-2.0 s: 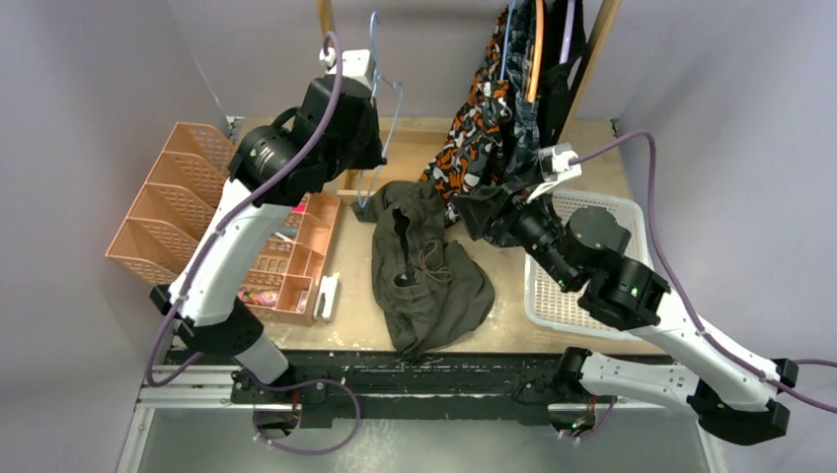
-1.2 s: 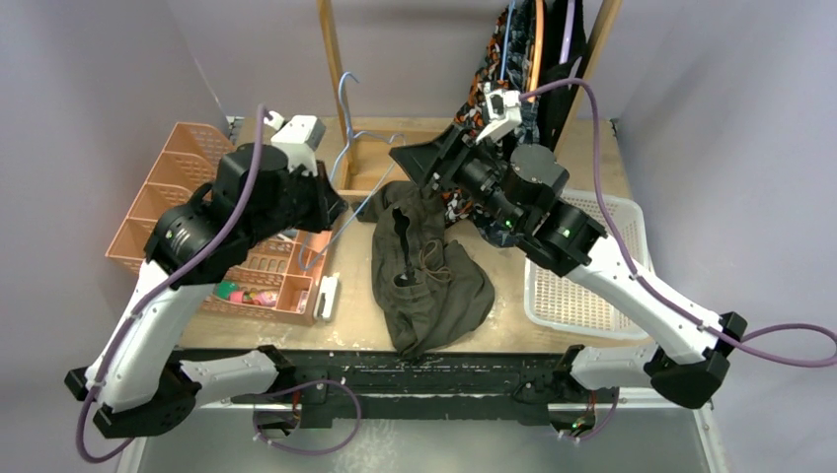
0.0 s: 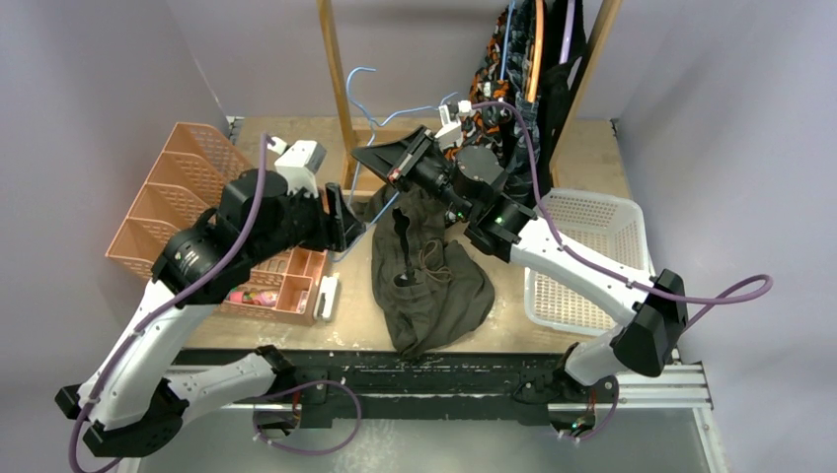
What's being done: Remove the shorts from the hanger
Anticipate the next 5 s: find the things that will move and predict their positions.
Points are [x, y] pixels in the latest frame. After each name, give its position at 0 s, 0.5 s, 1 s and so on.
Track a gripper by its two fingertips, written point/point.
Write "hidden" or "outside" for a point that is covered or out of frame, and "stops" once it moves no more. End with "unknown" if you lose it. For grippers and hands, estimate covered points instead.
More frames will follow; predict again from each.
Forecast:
light blue wire hanger: [385, 159] [389, 154] [372, 139] [353, 105] [368, 66] [377, 43] [373, 44] [368, 45] [363, 48] stops
robot's left gripper: [339, 221]/[363, 225] [338, 245]/[357, 247] [356, 238]/[358, 238] [342, 192]/[344, 192] [362, 136]/[364, 136] [367, 116]/[369, 115] [364, 115]/[366, 115] [347, 135]/[376, 135] [303, 197]/[342, 194] [300, 270]/[334, 260] [304, 275]/[335, 262]
robot's right gripper: [354, 151]/[354, 151] [357, 147]/[357, 147] [354, 148]/[356, 151] [392, 153]/[401, 157] [467, 185]/[478, 190] [467, 212]/[478, 218] [467, 214]/[478, 221] [461, 216]/[473, 222] [451, 232]/[468, 238] [394, 307]/[429, 300] [416, 279]/[418, 279]

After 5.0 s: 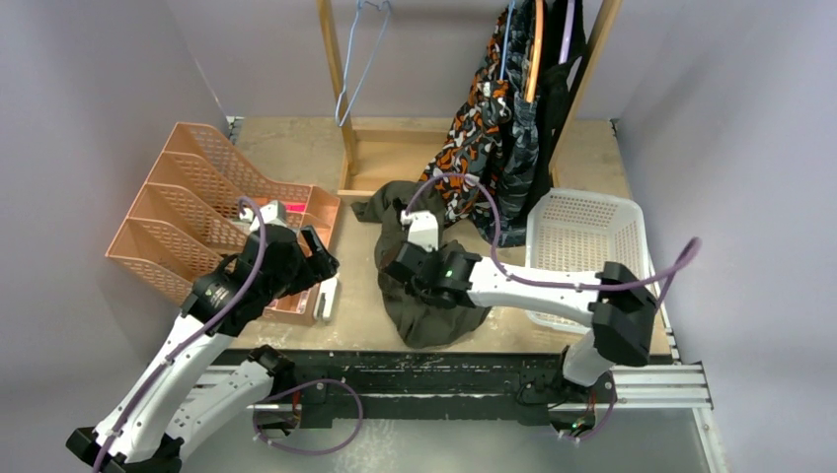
olive green shorts: [425, 268] [425, 266] [425, 264] [443, 258] [466, 251] [502, 245] [564, 238] [567, 228] [584, 224] [577, 242] [579, 246]
robot's left gripper: [305, 275]/[335, 262] [310, 272]/[339, 258] [309, 273]/[338, 259] [310, 274]/[337, 260] [310, 275]/[337, 261] [317, 272]/[343, 259] [321, 272]/[347, 259] [325, 272]/[350, 259] [325, 273]/[350, 260] stops
robot's right gripper: [414, 274]/[417, 274] [402, 250]/[432, 243] [392, 274]/[426, 264] [413, 273]/[418, 272] [439, 238]/[441, 238] [529, 214]/[531, 214] [578, 202]/[581, 203] [605, 190]/[608, 191] [619, 187]/[621, 188] [578, 220]/[580, 222] [569, 236]/[571, 237]

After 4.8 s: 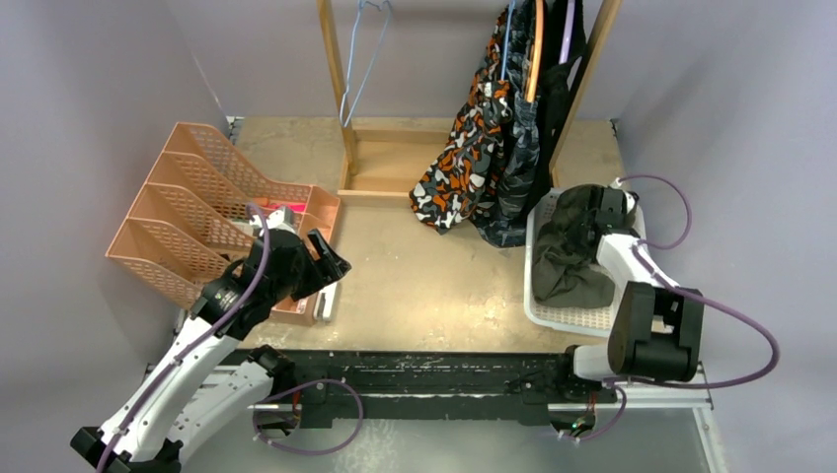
orange camouflage shorts: [469, 141] [469, 141] [469, 141] [469, 141] [469, 141] [469, 141] [469, 141] [469, 138] [469, 126] [463, 118] [452, 133]
light blue wire hanger: [506, 50] [506, 50] [506, 50] [506, 50] [506, 50] [506, 50] [506, 50] hidden hidden [479, 39] [471, 65]
robot's right gripper: [571, 238]/[572, 239] [574, 214]/[593, 228] [586, 170]/[608, 181] [553, 191]/[571, 191] [491, 206]/[507, 202] [481, 120]/[518, 116] [477, 96]/[509, 92] [487, 95]/[511, 92] [490, 90]/[491, 90] [495, 75]/[496, 75] [481, 113]/[482, 113]

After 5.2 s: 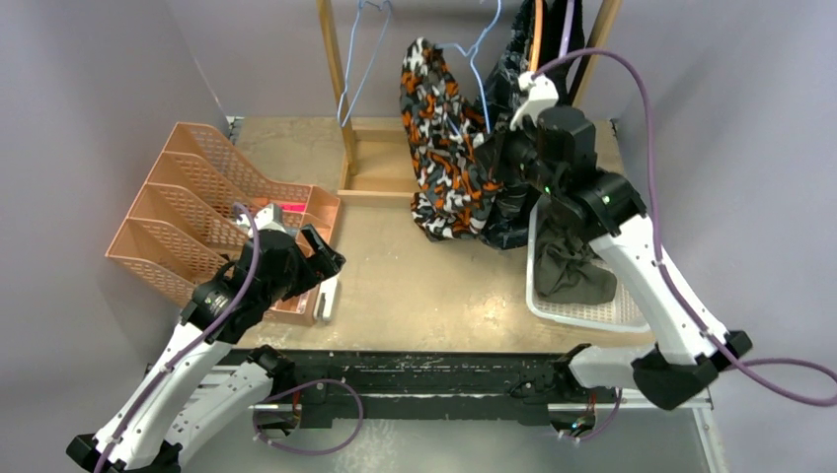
orange camouflage shorts: [447, 148] [439, 201] [433, 220] [429, 226] [425, 232] [424, 233] [421, 238] [418, 240] [415, 241] [415, 242] [408, 240]
light blue wire hanger: [464, 89] [453, 170] [433, 205] [412, 222] [395, 235] [394, 236] [386, 239] [380, 241] [376, 243] [374, 243] [363, 243]
robot's left gripper: [310, 275]/[342, 258] [320, 268]/[348, 251] [358, 250]/[377, 234] [397, 251]/[414, 241] [408, 245]/[413, 242] [413, 248]/[415, 247] [407, 250]/[408, 249] [394, 257]/[395, 256] [392, 256]/[394, 256] [390, 256]/[391, 255] [383, 254]/[384, 253]
robot's right gripper: [477, 148]/[477, 147] [471, 225]/[472, 225] [451, 262]/[452, 262] [422, 280]/[422, 280] [412, 286]/[413, 286] [407, 288]/[407, 288] [397, 294]/[405, 289] [398, 287]/[411, 281] [393, 295]/[397, 293] stops

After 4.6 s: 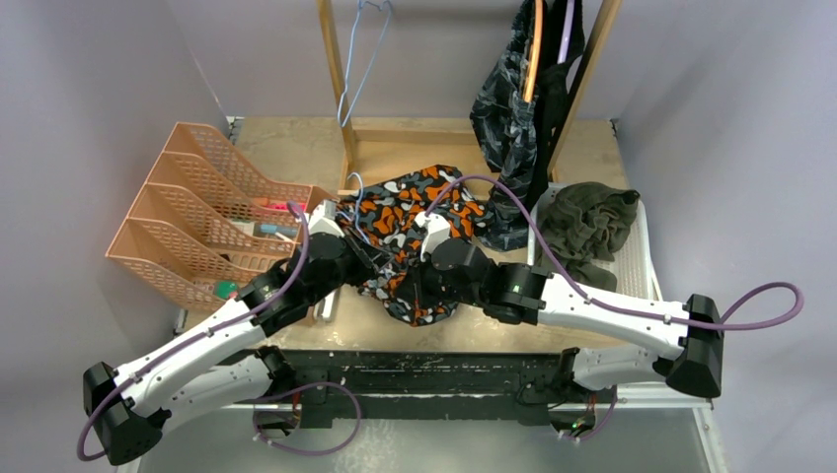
orange camouflage shorts: [415, 242] [405, 240] [396, 241] [388, 245] [384, 251] stops
light blue wire hanger: [374, 243] [359, 243] [356, 246] [358, 251] [355, 261] [353, 270] [349, 275] [346, 277] stops
robot's left gripper: [390, 255]/[391, 254] [377, 252]/[379, 252] [367, 250]/[368, 249] [377, 255]/[378, 255] [355, 276]/[357, 275] [374, 292]/[375, 292] [364, 297]/[366, 297] stops
robot's right gripper: [396, 291]/[396, 291] [394, 291]/[394, 291] [402, 317]/[402, 317] [408, 311]/[408, 311] [399, 299]/[413, 293] [398, 263]/[416, 259] [393, 232]/[411, 229] [351, 223]/[374, 210] [337, 237]/[358, 223] [349, 242]/[368, 226] [338, 234]/[345, 229]

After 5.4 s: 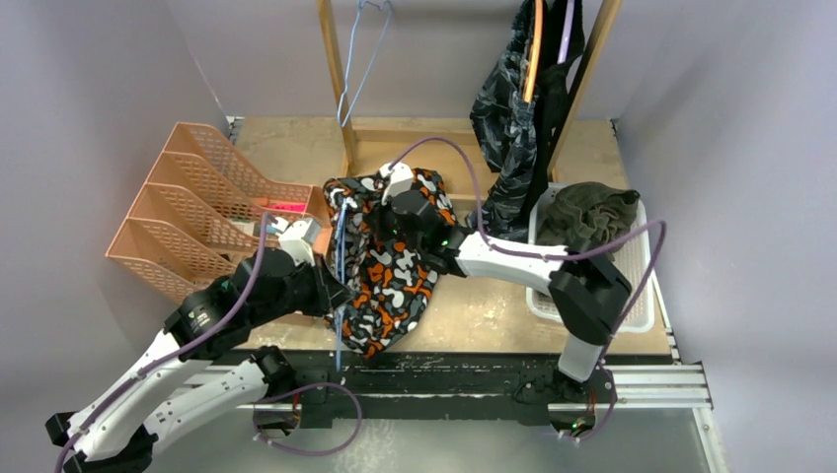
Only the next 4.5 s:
orange camouflage shorts: [387, 253] [400, 250] [407, 248] [418, 257] [419, 266] [414, 269] stops
light blue wire hanger: [340, 274] [366, 279] [370, 274] [326, 259] [314, 253] [307, 254] [299, 258] [291, 260] [293, 260] [302, 257]
robot's left gripper: [352, 292]/[353, 292] [367, 294]/[368, 295] [363, 295]/[365, 295] [317, 263]/[318, 263] [311, 255]/[313, 254] [318, 257]/[320, 257] [292, 263]/[293, 262] [289, 265]/[291, 264] [291, 265]/[292, 264] [310, 260]/[312, 260]
robot's right gripper: [366, 216]/[366, 216] [418, 193]/[418, 193] [438, 202]/[438, 202] [445, 228]/[445, 228] [436, 265]/[436, 265] [458, 234]/[462, 234] [395, 216]/[433, 207] [398, 238]/[419, 230] [417, 182]/[417, 182] [412, 279]/[412, 279]

